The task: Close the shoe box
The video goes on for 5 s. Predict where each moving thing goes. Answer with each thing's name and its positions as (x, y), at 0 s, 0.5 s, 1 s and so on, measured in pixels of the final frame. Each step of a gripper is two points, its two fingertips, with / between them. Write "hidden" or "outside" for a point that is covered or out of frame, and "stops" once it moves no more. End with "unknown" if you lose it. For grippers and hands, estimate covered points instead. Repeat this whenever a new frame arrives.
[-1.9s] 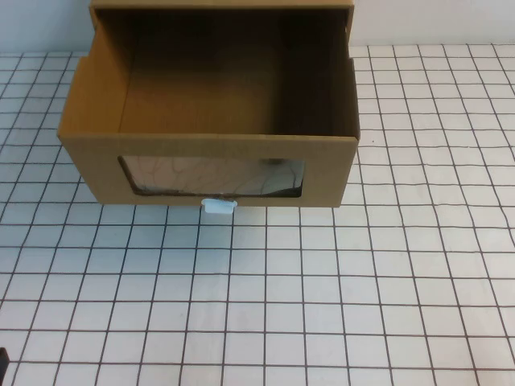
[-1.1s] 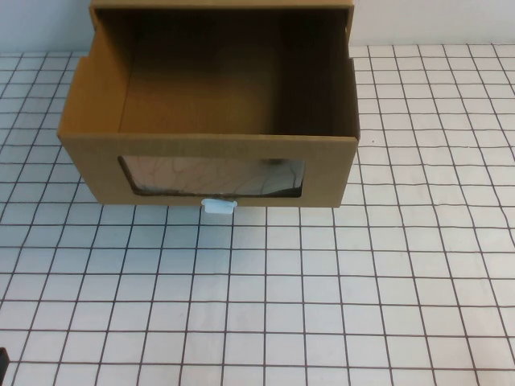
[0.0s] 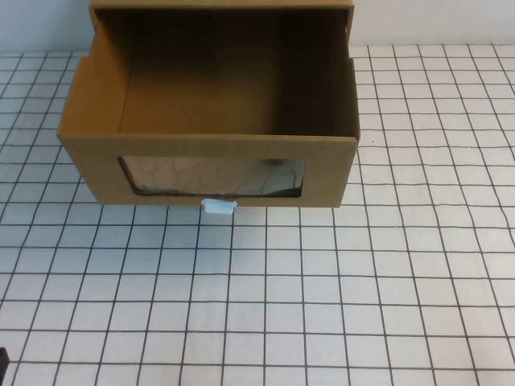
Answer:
right gripper: outside outside outside outside outside outside outside (347, 228)/(346, 243) (229, 311)/(226, 325) (166, 302)/(163, 315) (162, 217)/(159, 228)

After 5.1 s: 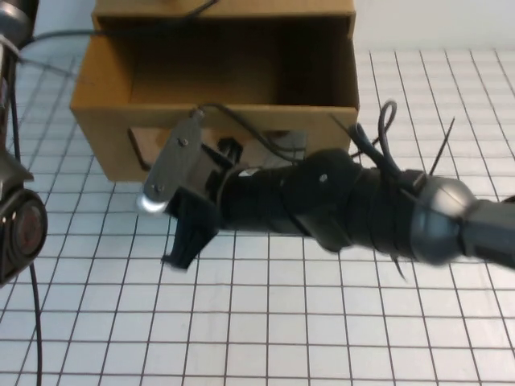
brown cardboard shoe box drawer: (216, 100) (222, 77) (224, 71) (223, 67) (221, 61) stops
right gripper: (163, 198)/(161, 208) (171, 128)/(169, 137) (169, 112)/(166, 121) (180, 77)/(178, 86) (213, 33)/(212, 41) outside outside outside outside outside outside

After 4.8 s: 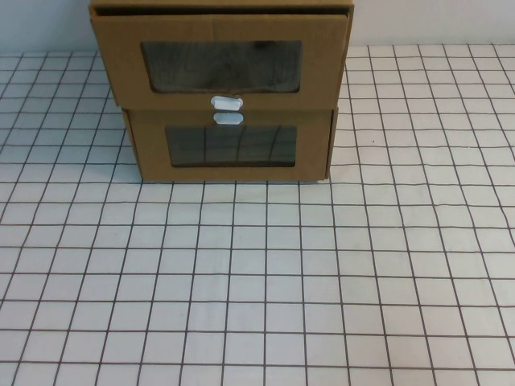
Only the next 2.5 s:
left gripper: outside (0, 339)/(6, 339) (4, 355)/(15, 357) stops

